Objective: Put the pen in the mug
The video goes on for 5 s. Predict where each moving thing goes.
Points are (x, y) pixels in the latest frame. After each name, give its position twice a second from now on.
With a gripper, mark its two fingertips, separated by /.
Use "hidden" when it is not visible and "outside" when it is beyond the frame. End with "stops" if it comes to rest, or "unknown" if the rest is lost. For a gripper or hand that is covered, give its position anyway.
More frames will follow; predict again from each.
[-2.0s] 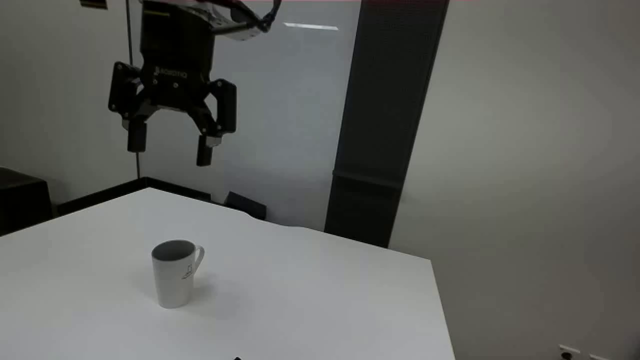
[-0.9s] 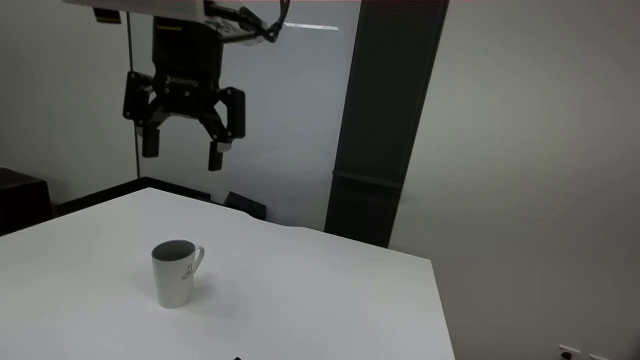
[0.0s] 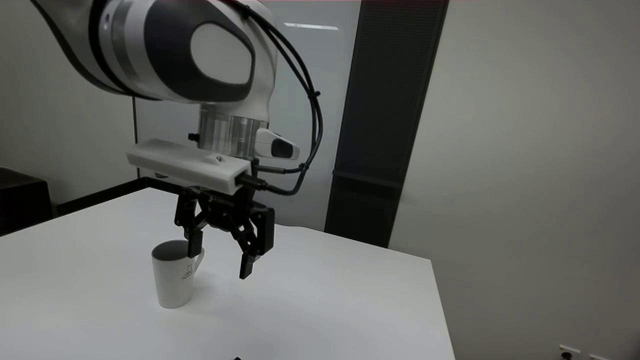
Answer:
gripper: (245, 274)/(198, 256) (235, 316)/(190, 293) (231, 325)/(186, 301) outside/(175, 355) outside outside outside outside outside stops

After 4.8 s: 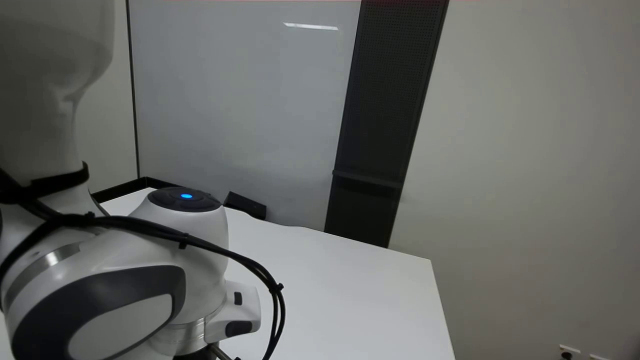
white marker pen with black cap: hidden hidden hidden hidden hidden hidden hidden hidden (185, 266) (172, 244) (160, 226)
gripper: outside outside outside outside outside outside (177, 343)/(174, 329) (170, 308)/(171, 294) (178, 262)/(180, 252) (167, 231)/(169, 223) (146, 222)/(148, 215)

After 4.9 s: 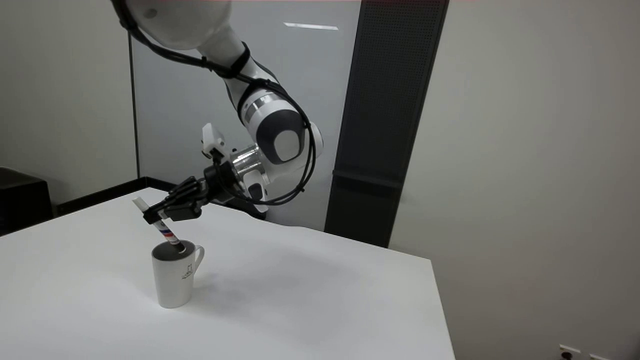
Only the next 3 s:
white marker pen with black cap: (160, 225) (158, 234) (157, 243) (160, 255) (172, 272) stops
gripper: (148, 223)/(150, 216) (139, 228)/(141, 221) (139, 241)/(141, 233) (147, 250)/(150, 236) (182, 251)/(174, 225) (215, 264)/(185, 241) (245, 269)/(204, 255)

